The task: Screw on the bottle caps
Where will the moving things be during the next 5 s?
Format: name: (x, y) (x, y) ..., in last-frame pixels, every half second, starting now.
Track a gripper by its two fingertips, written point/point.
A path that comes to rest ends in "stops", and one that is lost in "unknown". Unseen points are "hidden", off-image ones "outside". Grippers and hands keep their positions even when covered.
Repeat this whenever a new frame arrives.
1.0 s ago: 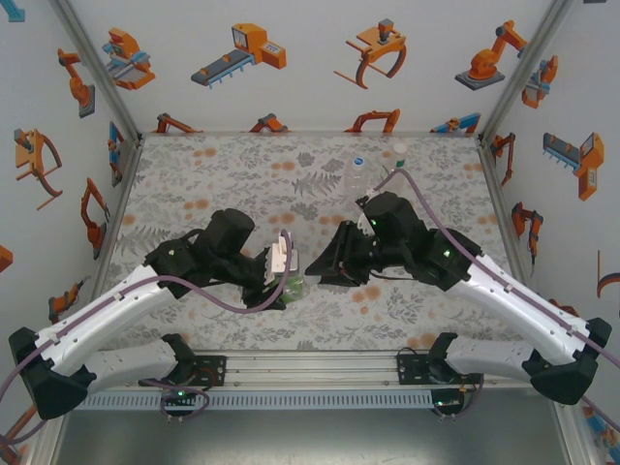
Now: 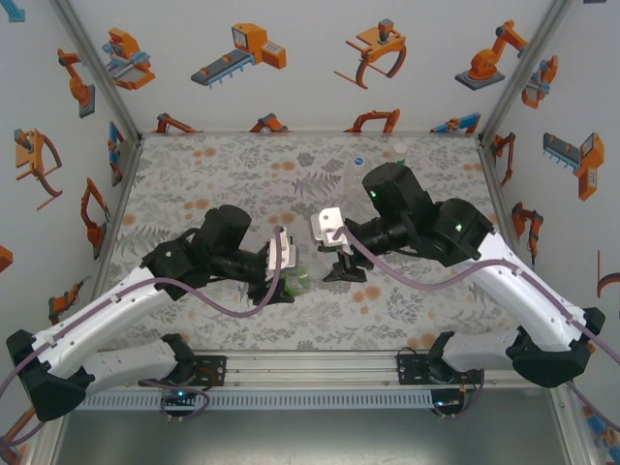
clear bottle with green label: (296, 282) (297, 282) (296, 284) (297, 283) (306, 271) (326, 220) (323, 192) stops
robot's left gripper: (304, 272)/(303, 294) (304, 272)/(302, 294) (302, 275)/(301, 297) (302, 269)/(300, 300) (284, 258)/(288, 296) (280, 256)/(289, 289) (277, 257)/(287, 289) (277, 257)/(288, 288) (279, 255)/(291, 287) (252, 223)/(279, 250) (200, 215)/(234, 225)
robot's right gripper: (313, 275)/(308, 249) (311, 281)/(304, 260) (306, 276)/(303, 260) (305, 274)/(304, 259) (305, 253)/(309, 242) (325, 185)/(336, 183) (317, 163)/(328, 160) (317, 155)/(327, 152) (314, 153)/(332, 147) (337, 149)/(373, 139) (398, 206)/(434, 201)

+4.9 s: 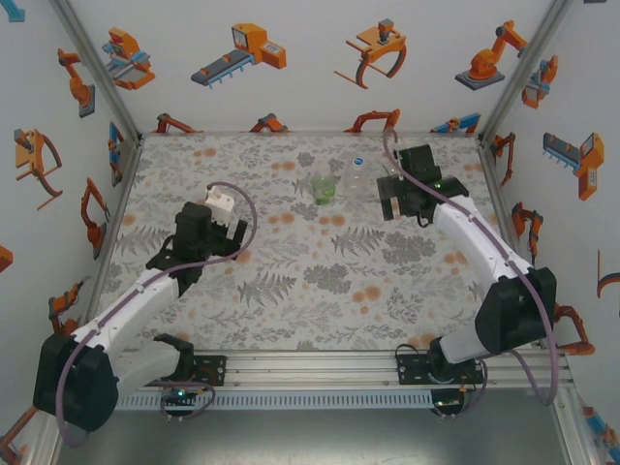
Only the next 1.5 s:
robot's left gripper: (208, 213)/(241, 225) (185, 219)/(218, 223) (183, 220)/(214, 220) (181, 220)/(212, 218)
robot's right gripper: (388, 196)/(424, 189) (422, 227)/(455, 230) (421, 216)/(453, 221) (420, 214)/(452, 218)

